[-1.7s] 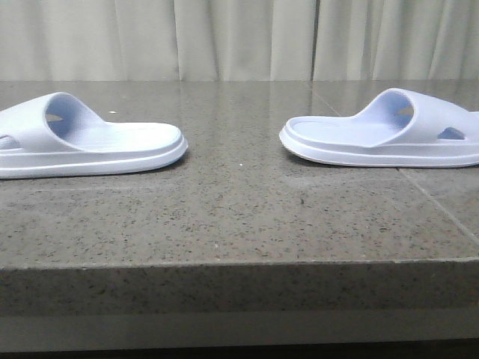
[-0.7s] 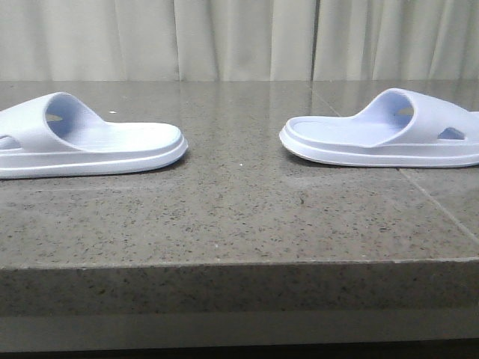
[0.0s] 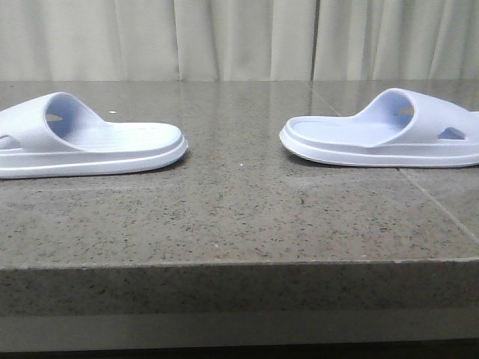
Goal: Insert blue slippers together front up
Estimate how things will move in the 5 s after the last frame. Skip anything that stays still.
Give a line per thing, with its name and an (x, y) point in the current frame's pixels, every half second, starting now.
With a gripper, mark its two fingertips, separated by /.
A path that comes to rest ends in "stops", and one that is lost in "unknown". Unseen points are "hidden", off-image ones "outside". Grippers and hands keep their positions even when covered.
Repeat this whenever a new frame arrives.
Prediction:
light blue slipper: (82, 141) (82, 141) (82, 141) (82, 141) (82, 141) (82, 141) (82, 141) (85, 141) (91, 132) (95, 123) (97, 120)

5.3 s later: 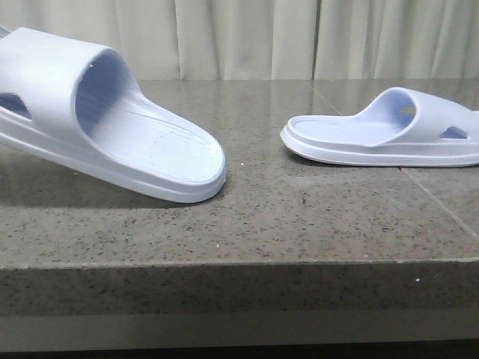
light blue slipper: (97, 120) (97, 120) (112, 122) (128, 125) (152, 133) (200, 157) (197, 156) (184, 157) (195, 157) (201, 152) (212, 135)
light blue slipper: (389, 134) (389, 134) (398, 112) (407, 91) (406, 79) (360, 107) (286, 118) (251, 127) (271, 120) (278, 116) (275, 103)
left gripper: outside outside outside outside (54, 85)/(33, 98) (105, 137)/(84, 149) (103, 137)/(81, 149) (92, 137)/(70, 150) (102, 135)/(80, 148) (107, 129)/(87, 141) (127, 117)/(109, 129)
right gripper: outside outside outside outside outside outside (376, 81)/(399, 93) (334, 110)/(356, 120) (373, 40)/(410, 64) outside outside

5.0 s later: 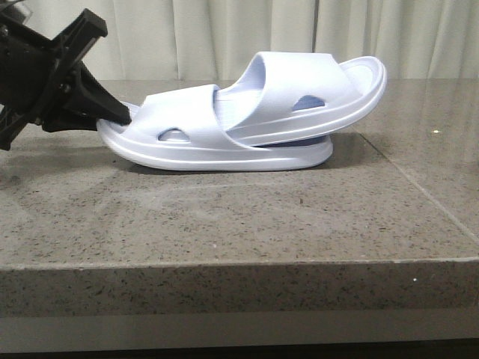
left gripper: (127, 117)/(109, 129) (127, 128)/(109, 142) outside outside outside outside outside outside outside outside outside

